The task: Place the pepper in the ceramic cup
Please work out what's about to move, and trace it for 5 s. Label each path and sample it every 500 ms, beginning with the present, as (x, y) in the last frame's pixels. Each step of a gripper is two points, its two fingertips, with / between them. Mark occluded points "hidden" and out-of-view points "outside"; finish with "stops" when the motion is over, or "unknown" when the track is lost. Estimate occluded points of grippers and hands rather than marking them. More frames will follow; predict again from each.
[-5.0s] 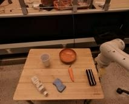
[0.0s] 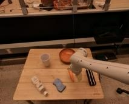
robot's right gripper: (79, 80)/(68, 69) (79, 80)/(68, 71) (79, 81)/(67, 73) (79, 83)/(67, 75) (79, 83)/(67, 75) (79, 84)/(67, 76) (77, 83)/(68, 77) (77, 82)/(66, 76) (76, 83)/(68, 77) (75, 80)/(65, 74) (75, 79)/(67, 75)

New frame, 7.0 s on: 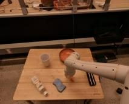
robot's right gripper: (68, 77)/(67, 77) (66, 73)/(66, 73) (65, 71)/(64, 71) (64, 68)/(62, 68) (66, 70)/(58, 67) (75, 74)/(61, 69) (78, 77)/(64, 73) (81, 75)/(68, 74) (83, 75)/(70, 75) (83, 72)/(70, 72) (80, 71)/(68, 70)

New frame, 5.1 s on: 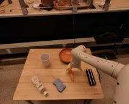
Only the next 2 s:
robot's right gripper: (80, 71)/(67, 70) (79, 71)/(66, 71) (78, 71)/(66, 71) (74, 72)/(67, 72) (72, 72)/(69, 72)

